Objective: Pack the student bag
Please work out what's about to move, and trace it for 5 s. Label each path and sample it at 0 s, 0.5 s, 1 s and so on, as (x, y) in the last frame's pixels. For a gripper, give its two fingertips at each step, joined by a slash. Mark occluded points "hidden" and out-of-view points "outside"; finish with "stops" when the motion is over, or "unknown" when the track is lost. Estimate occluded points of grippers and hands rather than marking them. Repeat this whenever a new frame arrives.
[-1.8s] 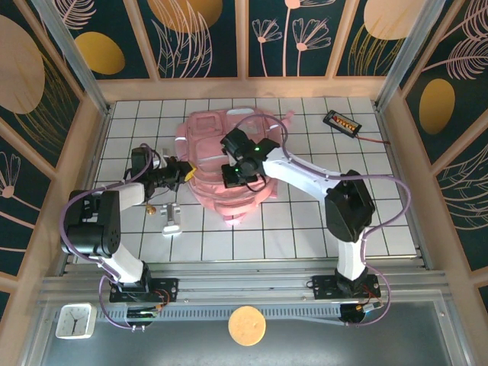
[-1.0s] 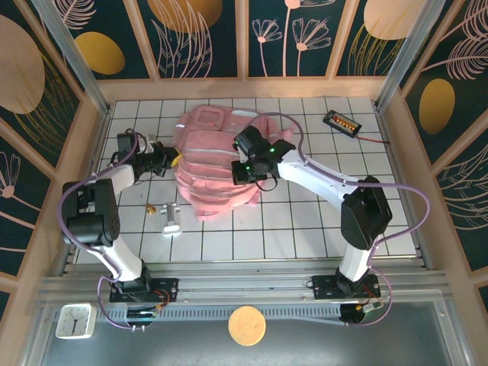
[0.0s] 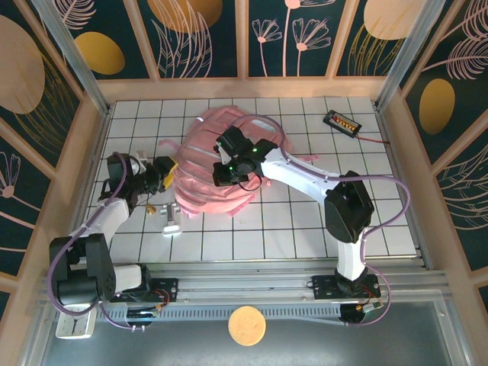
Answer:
robot's left gripper: (173, 174)/(176, 163) (189, 181)/(191, 170) (193, 182)/(195, 171) (194, 181)/(195, 171) (195, 178)/(195, 174) (195, 176)/(195, 175) (195, 175)/(195, 174) (195, 175)/(195, 175) (196, 167)/(196, 167) (181, 160)/(183, 148) (190, 166)/(191, 153)
robot's right gripper: (217, 183)/(217, 183) (216, 182)/(216, 182) (214, 180)/(214, 180) (213, 180)/(213, 180) (212, 179)/(213, 179) (212, 179)/(213, 179) (221, 186)/(221, 186) (226, 186)/(226, 186) (225, 183)/(225, 183) (218, 184)/(218, 184) (215, 181)/(216, 181)

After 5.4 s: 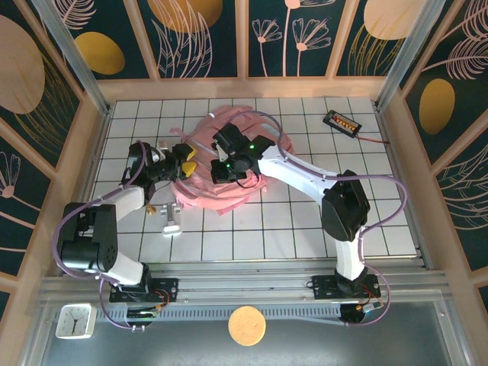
robot's left gripper: (195, 163)/(196, 151) (199, 161)/(201, 149) (199, 168)/(204, 147) (201, 165)/(203, 154) (201, 163)/(201, 162) stops
robot's right gripper: (215, 180)/(215, 180) (215, 180)/(216, 180) (215, 180)/(215, 180) (215, 181)/(215, 181) (216, 181)/(216, 181) (218, 182)/(218, 182) (221, 183)/(221, 183) (221, 183)/(221, 183) (226, 184)/(226, 184) (227, 184)/(227, 184) (232, 183)/(233, 183)

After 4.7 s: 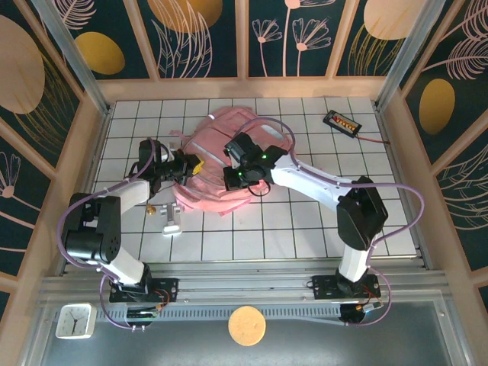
pink backpack: (230, 160) (231, 160) (231, 159) (233, 156) (233, 156) (235, 155) (238, 153) stops
robot's left gripper: (203, 163)/(203, 162) (203, 163)/(203, 162) (204, 159)/(204, 159) (198, 158)/(209, 141) (193, 171)/(198, 150) (205, 166)/(209, 148) (210, 167)/(215, 148) (212, 169)/(218, 153) (216, 167)/(218, 159) (217, 166)/(217, 165) (216, 166)/(217, 165)

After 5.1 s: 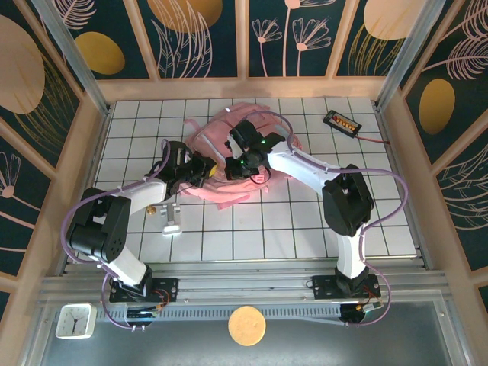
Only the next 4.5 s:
robot's left gripper: (216, 166)/(217, 165) (217, 166)/(217, 165) (218, 164)/(219, 164) (219, 164)/(219, 163) (218, 163)/(219, 163) (201, 165)/(212, 145) (148, 159)/(173, 147) (117, 171)/(145, 162) (121, 179)/(146, 171) (128, 171)/(154, 166)
robot's right gripper: (229, 177)/(229, 177) (233, 178)/(234, 178) (241, 173)/(241, 173) (251, 172)/(251, 172) (280, 155)/(280, 155) (274, 135)/(291, 138) (317, 137)/(337, 137) (327, 167)/(345, 170) (331, 168)/(350, 170) (331, 163)/(351, 165)

